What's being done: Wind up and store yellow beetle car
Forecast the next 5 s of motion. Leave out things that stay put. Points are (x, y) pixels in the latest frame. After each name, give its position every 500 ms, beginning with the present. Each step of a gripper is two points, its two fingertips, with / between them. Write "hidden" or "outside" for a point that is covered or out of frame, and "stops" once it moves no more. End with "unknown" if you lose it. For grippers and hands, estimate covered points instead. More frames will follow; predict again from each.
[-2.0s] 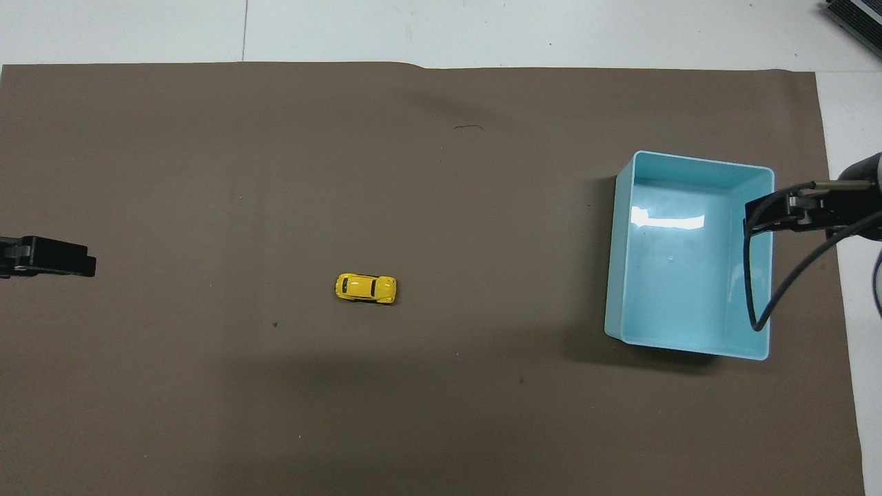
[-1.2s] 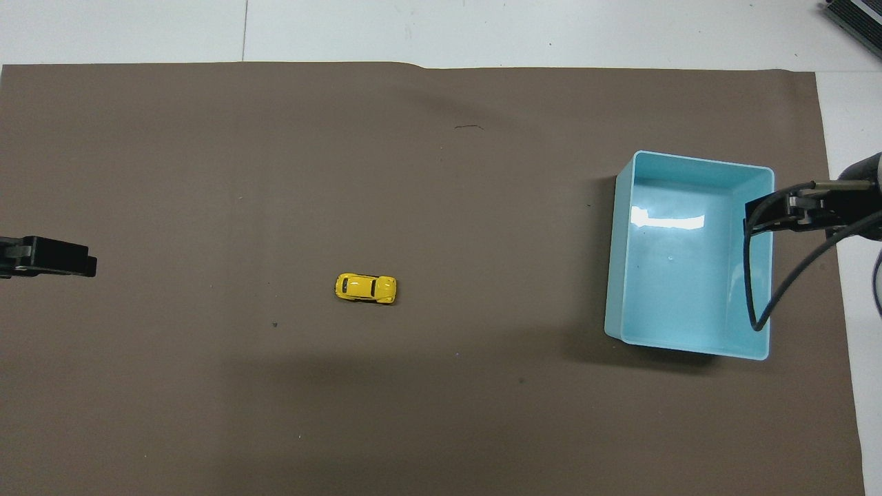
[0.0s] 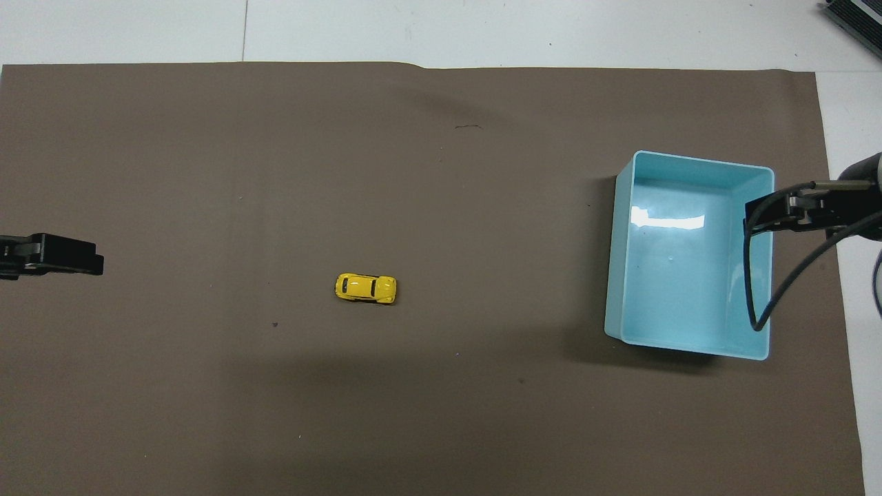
robot's left gripper: (94, 264)/(14, 270) (95, 263)/(15, 282) (93, 283)/(12, 313) (68, 278)/outside (58, 268)/(10, 342) (102, 252)/(71, 326) (200, 236)/(190, 305) (266, 227)/(268, 288) (330, 241)/(335, 294) (355, 249)/(361, 300) (355, 252)/(362, 301)

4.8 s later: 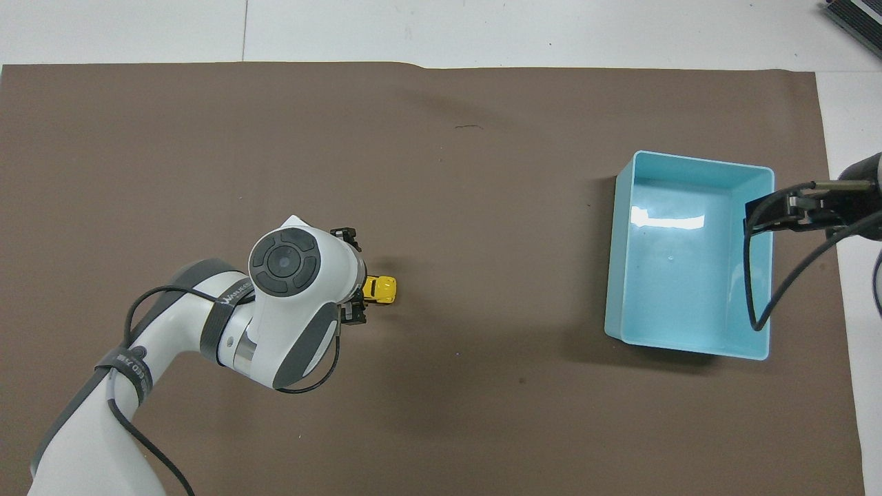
yellow beetle toy car: (365, 288) (365, 288) (366, 285) (359, 280) (324, 279) (305, 278) (340, 273) (445, 258) (575, 236) stops
robot's left gripper: (355, 251)/(361, 301) (360, 252)/(366, 300) (367, 264)/(370, 289) (364, 265)/(366, 288) (322, 263)/(326, 285) (299, 263)/(304, 284) (293, 256)/(301, 290) (290, 236)/(302, 284) (288, 219)/(295, 269) (300, 201)/(292, 251) (310, 197)/(292, 245)
robot's right gripper: (828, 231)/(750, 228) (828, 231)/(750, 228) (828, 231)/(750, 228) (834, 232)/(757, 227) (832, 231)/(755, 227) (829, 231)/(752, 227) (828, 232)/(751, 228) (827, 233)/(750, 229) (825, 231)/(748, 228) (778, 233)/(707, 220) (718, 231)/(660, 201)

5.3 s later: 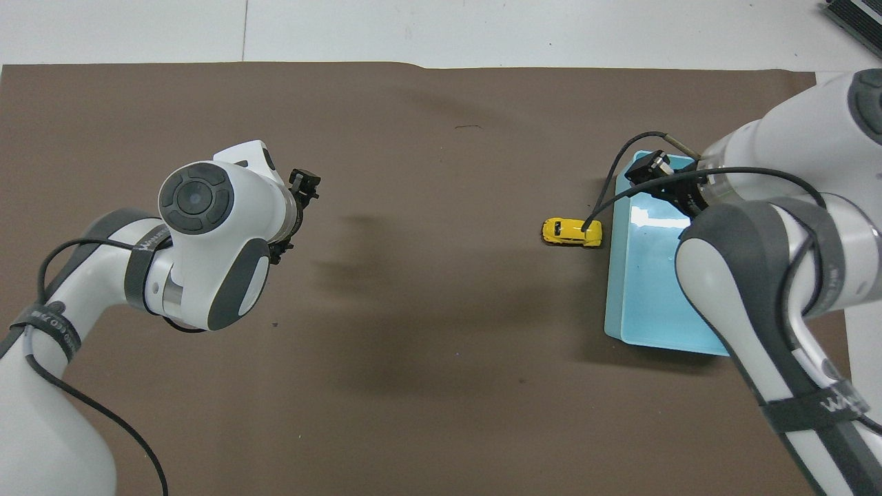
yellow beetle toy car: (572, 233) (572, 233) (572, 233) (572, 233) (572, 233) (571, 231) (556, 223) (571, 224) (594, 229) (641, 230) (694, 235)
robot's left gripper: (310, 195)/(288, 241) (309, 191)/(280, 234) (270, 193)/(231, 234) (232, 215)/(178, 248) (206, 234)/(142, 252) (179, 239)/(112, 252) (126, 244)/(53, 254) (82, 250)/outside (84, 252)/outside (82, 250)/outside (83, 238)/outside
robot's right gripper: (682, 232)/(634, 194) (624, 236)/(598, 186) (610, 235)/(596, 183) (594, 244)/(590, 192) (579, 252)/(576, 205) (575, 244)/(572, 220) (560, 236)/(556, 210) (576, 232)/(566, 205) (595, 243)/(573, 220) (656, 236)/(628, 221) (708, 236)/(677, 228)

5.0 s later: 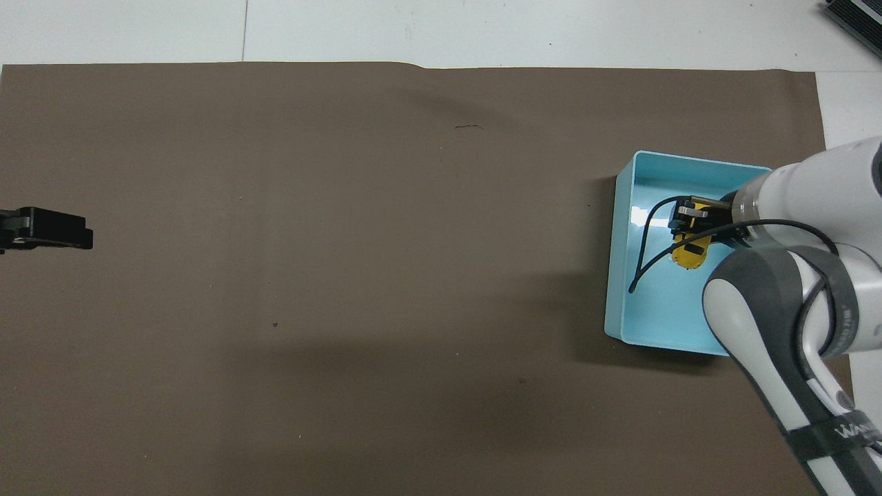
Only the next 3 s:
yellow beetle toy car: (695, 234) (693, 251) (685, 272) (676, 284) stops
robot's right gripper: (705, 236)/(675, 228) (708, 250)/(679, 247) (699, 275)/(672, 273) (689, 284)/(663, 283) (711, 278)/(661, 275) (758, 248)/(700, 244) (780, 244)/(711, 238)

